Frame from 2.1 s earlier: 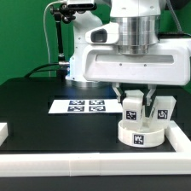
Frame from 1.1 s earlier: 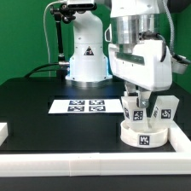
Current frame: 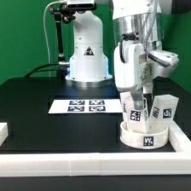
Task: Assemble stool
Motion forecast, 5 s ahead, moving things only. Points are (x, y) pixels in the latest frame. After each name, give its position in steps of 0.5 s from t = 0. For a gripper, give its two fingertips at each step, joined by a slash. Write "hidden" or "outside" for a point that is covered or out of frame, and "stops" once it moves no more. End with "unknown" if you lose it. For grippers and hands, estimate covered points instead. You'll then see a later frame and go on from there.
white stool leg: (164, 112) (164, 112) (164, 112) (164, 112) (164, 112) (164, 112) (164, 112) (164, 112) (164, 113) (165, 114) (166, 115)
white stool leg: (131, 108) (131, 108) (131, 108) (131, 108) (131, 108) (131, 108) (131, 108) (131, 108) (133, 108) (136, 108) (138, 108)
gripper: (146, 103)/(142, 107) (139, 92)/(142, 96) (133, 93)/(153, 97) (129, 93)/(159, 96) (124, 95)/(159, 94) (126, 98)/(157, 94) (126, 98)/(151, 94) (130, 103)/(145, 97) (134, 106)/(144, 102) (134, 106)/(142, 102) (129, 105)/(143, 103)

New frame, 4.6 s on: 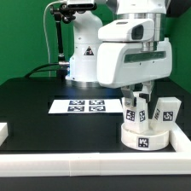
white round stool seat: (145, 136) (145, 136) (145, 137) (146, 138) (147, 139) (146, 141) stops
white stool leg: (166, 114) (166, 115) (167, 116) (167, 118) (167, 120) (164, 122) stops
white stool leg: (136, 108) (138, 108) (141, 109) (143, 110) (146, 111) (150, 113) stops
gripper: (133, 106)/(143, 103) (128, 105)/(143, 104) (127, 105)/(144, 105) (127, 105)/(144, 106) (129, 106)/(141, 108) (131, 106)/(137, 108) (130, 93)/(147, 96) (124, 97)/(151, 98) (118, 97)/(151, 96) (116, 99)/(150, 96) (121, 99)/(149, 96)

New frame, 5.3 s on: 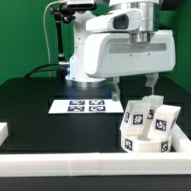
white round stool seat: (146, 141) (146, 141) (146, 141) (145, 141) (142, 140) (140, 140) (140, 139) (141, 140) (142, 140) (146, 141) (148, 142)
white stool leg: (135, 118) (135, 118) (135, 118) (134, 118) (131, 117) (128, 117) (128, 117) (128, 118) (127, 118) (129, 118) (130, 118)
white stool leg: (164, 123) (164, 123) (164, 123) (162, 123) (158, 123) (155, 123) (154, 123) (154, 123) (155, 123) (157, 124) (156, 125)
white stool leg: (152, 113) (152, 113) (152, 113) (151, 113) (150, 113) (150, 113) (151, 113) (152, 113) (153, 113) (159, 114) (164, 116)
gripper: (121, 100)/(144, 96) (128, 101)/(135, 96) (138, 109)/(133, 102) (135, 108)/(133, 104) (128, 108)/(130, 103) (124, 108)/(132, 104) (120, 108)/(134, 106) (119, 107)/(136, 106) (119, 106)/(136, 108) (125, 105)/(141, 108) (127, 104)/(139, 109)

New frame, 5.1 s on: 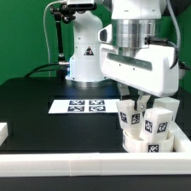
white stool leg: (130, 118) (133, 118) (136, 117) stops
white stool leg: (156, 126) (150, 127) (145, 128) (143, 129) stops
white stool leg: (165, 116) (168, 119) (172, 122) stops
gripper: (128, 104)/(138, 109) (137, 105)/(140, 110) (139, 101)/(145, 109) (140, 95)/(150, 102) (135, 95)/(162, 100) (131, 97)/(164, 98) (133, 99)/(164, 96) (134, 101)/(158, 96) (142, 103)/(150, 97) (141, 109)/(141, 101) (140, 107)/(140, 103)

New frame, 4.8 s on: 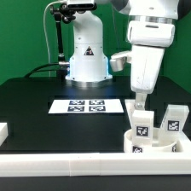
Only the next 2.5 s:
white round stool seat: (150, 144) (149, 143) (147, 143) (144, 143) (136, 144) (134, 144)
white stool leg: (143, 129) (141, 128) (139, 126) (134, 125) (120, 124) (116, 123)
white stool leg: (173, 124) (172, 124) (170, 124) (167, 124) (157, 126) (152, 127)
gripper: (140, 108)/(141, 102) (137, 107)/(139, 102) (133, 106)/(143, 103) (131, 105)/(145, 104) (129, 105)/(145, 105) (126, 104)/(152, 106)

